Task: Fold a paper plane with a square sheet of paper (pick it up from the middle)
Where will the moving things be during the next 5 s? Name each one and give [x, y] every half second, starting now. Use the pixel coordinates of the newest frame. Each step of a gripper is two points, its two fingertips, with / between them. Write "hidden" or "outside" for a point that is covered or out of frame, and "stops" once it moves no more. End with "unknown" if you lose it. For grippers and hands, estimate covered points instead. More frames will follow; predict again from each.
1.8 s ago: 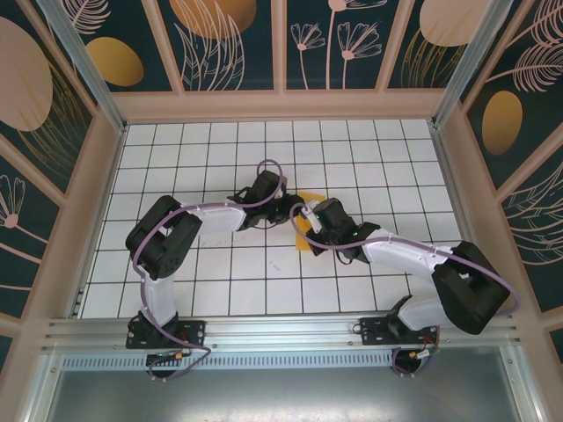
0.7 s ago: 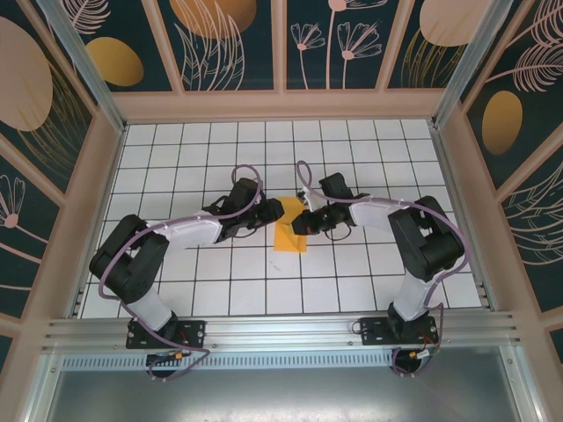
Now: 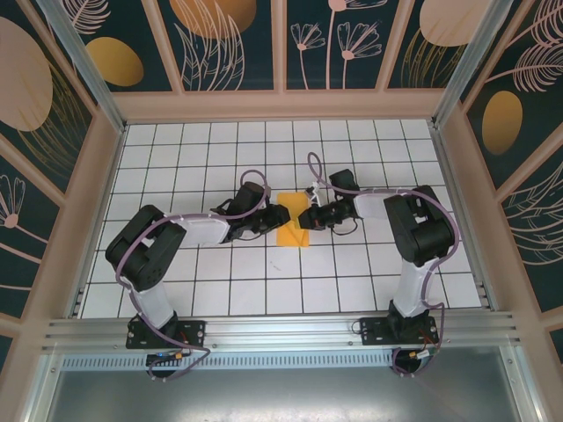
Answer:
robot's left gripper: [281, 221]/[289, 218] [288, 220]/[296, 215] [289, 219]/[295, 214] [288, 218]/[294, 213] [288, 218]/[294, 213] [270, 200]/[282, 193] [259, 210]/[270, 205] [277, 221]/[281, 219] [284, 235]/[284, 235] stops
robot's right gripper: [296, 226]/[297, 226] [297, 223]/[298, 223] [297, 221]/[300, 222] [299, 219]/[303, 219] [302, 218]/[302, 218] [292, 226]/[293, 226] [283, 236]/[283, 236] [295, 229]/[295, 229] [295, 227]/[295, 228] [297, 225]/[298, 225] [302, 221]/[303, 221]

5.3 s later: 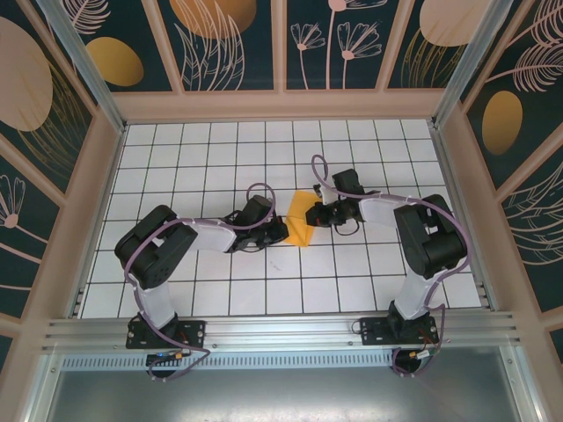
robot's left gripper: [286, 234]/[287, 234] [287, 233]/[288, 233] [287, 233]/[288, 233] [287, 234]/[289, 233] [292, 218]/[296, 216] [301, 211]/[304, 210] [300, 216]/[302, 215] [296, 219]/[299, 218] stops
robot's right gripper: [305, 221]/[306, 221] [310, 220]/[311, 220] [312, 221]/[312, 221] [313, 221]/[313, 221] [312, 222]/[312, 222] [312, 221]/[312, 221] [311, 221]/[312, 221] [310, 220]/[311, 220] [310, 219]/[310, 220] [305, 213]/[308, 213] [301, 233]/[301, 233]

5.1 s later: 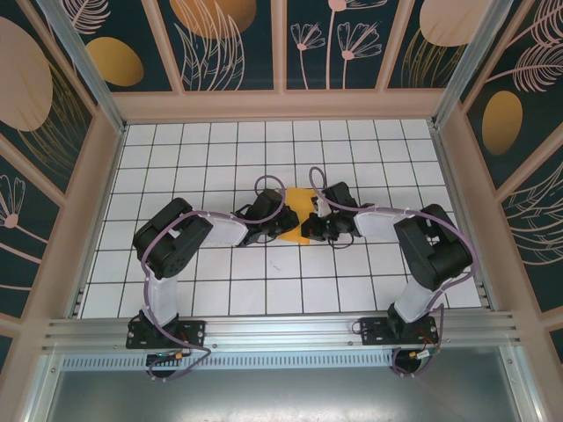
robot's left gripper: [295, 221]/[297, 220] [295, 221]/[296, 221] [294, 221]/[296, 220] [295, 221]/[296, 221] [295, 222]/[296, 221] [295, 222]/[297, 221] [298, 218]/[299, 218] [301, 226]/[301, 226] [295, 220]/[296, 220] [291, 215]/[292, 215] [279, 203]/[280, 202]
robot's right gripper: [301, 234]/[302, 234] [304, 235]/[305, 235] [305, 237]/[305, 237] [309, 244]/[310, 244] [306, 234]/[306, 234] [305, 239]/[305, 239] stops

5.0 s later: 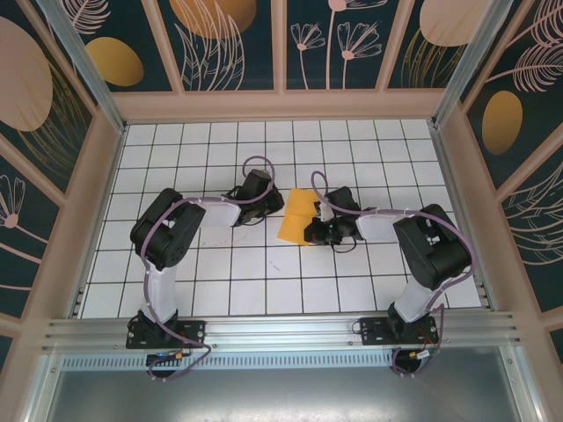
robot's left gripper: [279, 202]/[280, 202] [296, 209]/[297, 209] [294, 219]/[295, 219] stops
robot's right gripper: [305, 239]/[306, 239] [305, 239]/[306, 239] [305, 239]/[306, 239] [300, 228]/[301, 228] [298, 235]/[299, 235] [303, 245]/[304, 245] [313, 248]/[315, 249] [313, 222]/[322, 226] [310, 219]/[318, 223] [306, 218]/[314, 222] [310, 211]/[320, 216]

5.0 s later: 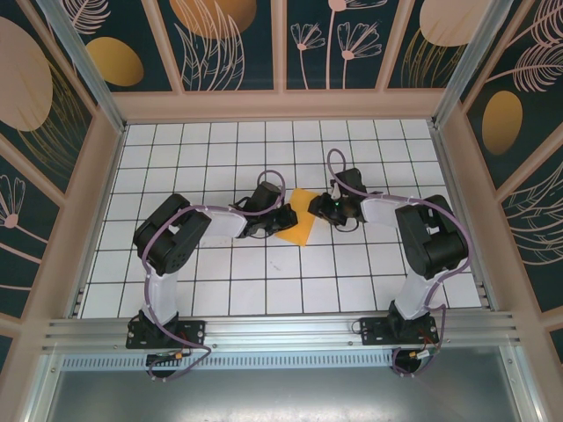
orange folded paper: [299, 216] [298, 218] [298, 221] [298, 223] [299, 223] [299, 223] [300, 222] [310, 212] [329, 196] [318, 217] [307, 237]
robot's left gripper: [295, 221]/[296, 221] [295, 223]/[296, 222] [294, 227]/[296, 227] [294, 227]/[296, 227] [295, 228]/[296, 227] [296, 229]/[297, 228] [296, 229]/[297, 228] [290, 211]/[297, 207] [247, 206]/[256, 200] [227, 206]/[234, 199] [291, 218]/[294, 216]
robot's right gripper: [310, 211]/[319, 216] [305, 210]/[313, 215] [312, 206]/[322, 212] [308, 212]/[317, 218] [308, 214]/[317, 219] [303, 220]/[311, 225] [305, 225]/[308, 227] [318, 213]/[319, 213] [333, 215]/[333, 214] [292, 248]/[301, 243] [335, 222]/[346, 225]

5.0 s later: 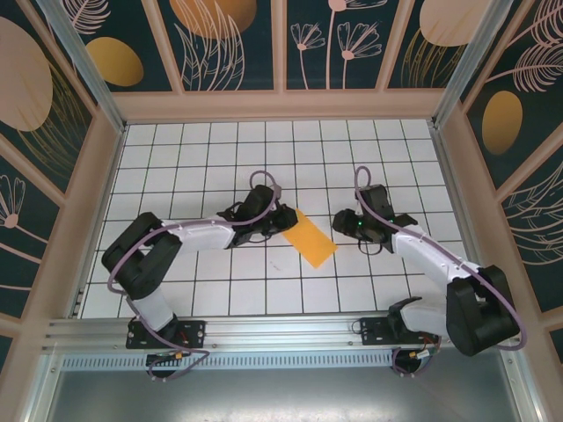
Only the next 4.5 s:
robot's left gripper: [292, 218]/[295, 217] [299, 236]/[301, 235] [299, 237]/[301, 236] [299, 236]/[301, 235] [299, 236]/[302, 235] [299, 236]/[304, 234] [308, 231]/[316, 223] [310, 237]/[319, 228] [311, 237]/[319, 230] [313, 236]/[317, 232]
robot's right gripper: [336, 222]/[346, 226] [333, 235]/[343, 239] [328, 240]/[337, 244] [330, 240]/[340, 245] [329, 240]/[337, 245] [324, 239]/[331, 243] [321, 234]/[327, 239] [318, 234]/[324, 239] [313, 236]/[319, 241] [311, 237]/[318, 242]

